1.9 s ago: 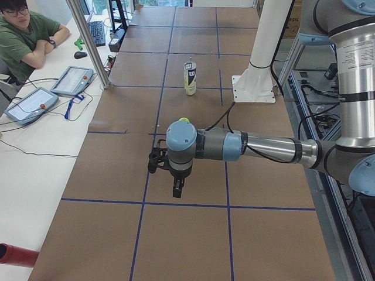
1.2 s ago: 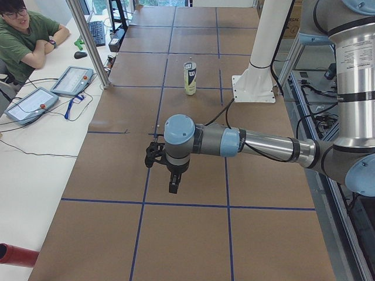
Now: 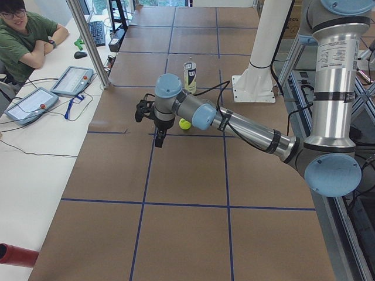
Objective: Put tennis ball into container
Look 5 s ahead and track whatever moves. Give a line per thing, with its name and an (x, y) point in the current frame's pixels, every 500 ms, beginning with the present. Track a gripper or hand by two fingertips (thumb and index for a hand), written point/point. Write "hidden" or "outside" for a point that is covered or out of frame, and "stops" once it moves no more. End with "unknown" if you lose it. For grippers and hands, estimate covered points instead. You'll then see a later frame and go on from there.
yellow tennis ball: (185, 124) (185, 124) (185, 124) (185, 124) (185, 124) (185, 119) (185, 111) (185, 100) (187, 70) (187, 64) (187, 59)
human hand on the left: (48, 43)/(52, 47) (47, 44)/(51, 47) (45, 44)/(51, 46) (40, 52)/(45, 55) (33, 63)/(38, 65) (31, 67)/(35, 70) stops
robot's left gripper: (160, 146)/(165, 129) (172, 129)/(173, 114) (179, 122)/(178, 108) (183, 124)/(182, 112) (185, 128)/(183, 116) (186, 130)/(184, 119) (185, 126)/(184, 118) (186, 107)/(184, 99) (189, 77)/(187, 69) (188, 62)/(185, 56) (189, 65)/(186, 59)

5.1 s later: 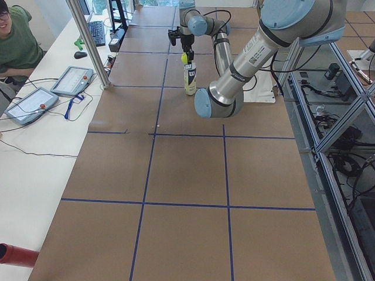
yellow tennis ball: (187, 58) (188, 61) (189, 65) (190, 68) stops
human hand on the left: (31, 70)/(35, 72) (30, 72)/(32, 75) (28, 74)/(30, 78) (27, 75)/(27, 81) stops
robot's left gripper: (190, 65)/(187, 59) (190, 66)/(187, 60) (191, 66)/(187, 57) (189, 73)/(187, 63) (161, 104)/(165, 92) (147, 153)/(156, 138) (163, 195)/(171, 176) (169, 206)/(175, 185) (171, 207)/(176, 186) (171, 208)/(176, 186) (173, 213)/(178, 191)

